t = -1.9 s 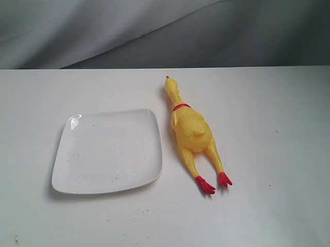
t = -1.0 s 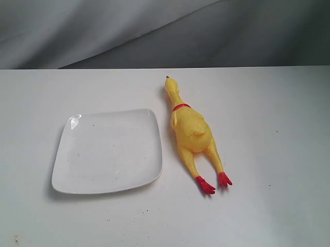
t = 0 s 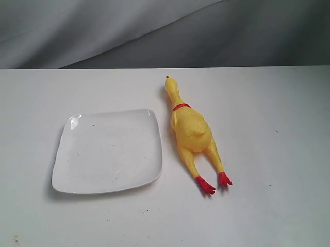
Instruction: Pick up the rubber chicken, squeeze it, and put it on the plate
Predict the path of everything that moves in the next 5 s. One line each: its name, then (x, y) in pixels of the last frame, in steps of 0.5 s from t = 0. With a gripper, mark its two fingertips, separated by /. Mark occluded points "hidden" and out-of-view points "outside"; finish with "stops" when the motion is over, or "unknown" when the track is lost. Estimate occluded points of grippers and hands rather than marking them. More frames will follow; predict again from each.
yellow rubber chicken: (192, 132) (192, 132) (192, 132) (192, 121) (191, 102) (187, 98) (180, 113) (175, 119) (174, 118) (169, 118) (158, 121)
robot's left gripper: outside outside outside outside outside outside outside outside outside outside (61, 82)/(90, 187)
robot's right gripper: outside (309, 64)/(309, 64) (220, 143)/(237, 130) (203, 155)/(214, 146) (208, 111)/(215, 105) (251, 116)/(256, 105) (236, 119)/(241, 109) (234, 131)/(238, 120) (233, 130)/(236, 120) (224, 132)/(228, 125) (195, 129)/(200, 124)

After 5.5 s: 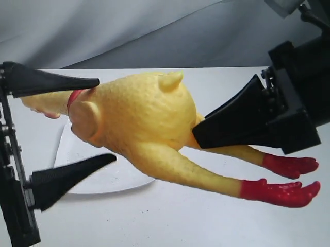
yellow rubber chicken: (147, 123) (152, 127) (148, 121) (146, 127) (145, 129) (147, 127) (149, 124) (149, 121) (149, 119) (149, 119) (151, 103)
robot's left gripper: (101, 85)/(116, 153) (108, 102)/(115, 137) (88, 47)/(124, 150) (112, 78)/(133, 153) (123, 100)/(131, 138) (104, 62)/(135, 151) (116, 90)/(129, 130) (120, 98)/(129, 128) (107, 65)/(137, 155) (117, 95)/(128, 127) (112, 83)/(132, 139)

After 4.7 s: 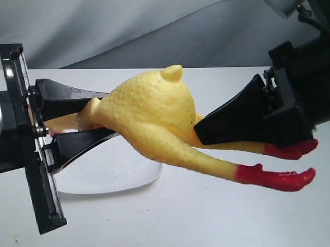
yellow rubber chicken: (150, 120) (152, 91) (140, 89) (121, 122) (125, 138) (128, 141) stops
robot's left gripper: (118, 97)/(128, 126) (105, 67)/(140, 149) outside outside stops
robot's right gripper: (200, 134)/(204, 129) (199, 128)/(203, 123) (174, 91)/(179, 86) (137, 132)/(141, 128) (150, 152)/(163, 139) (186, 82)/(187, 81) outside outside outside outside outside

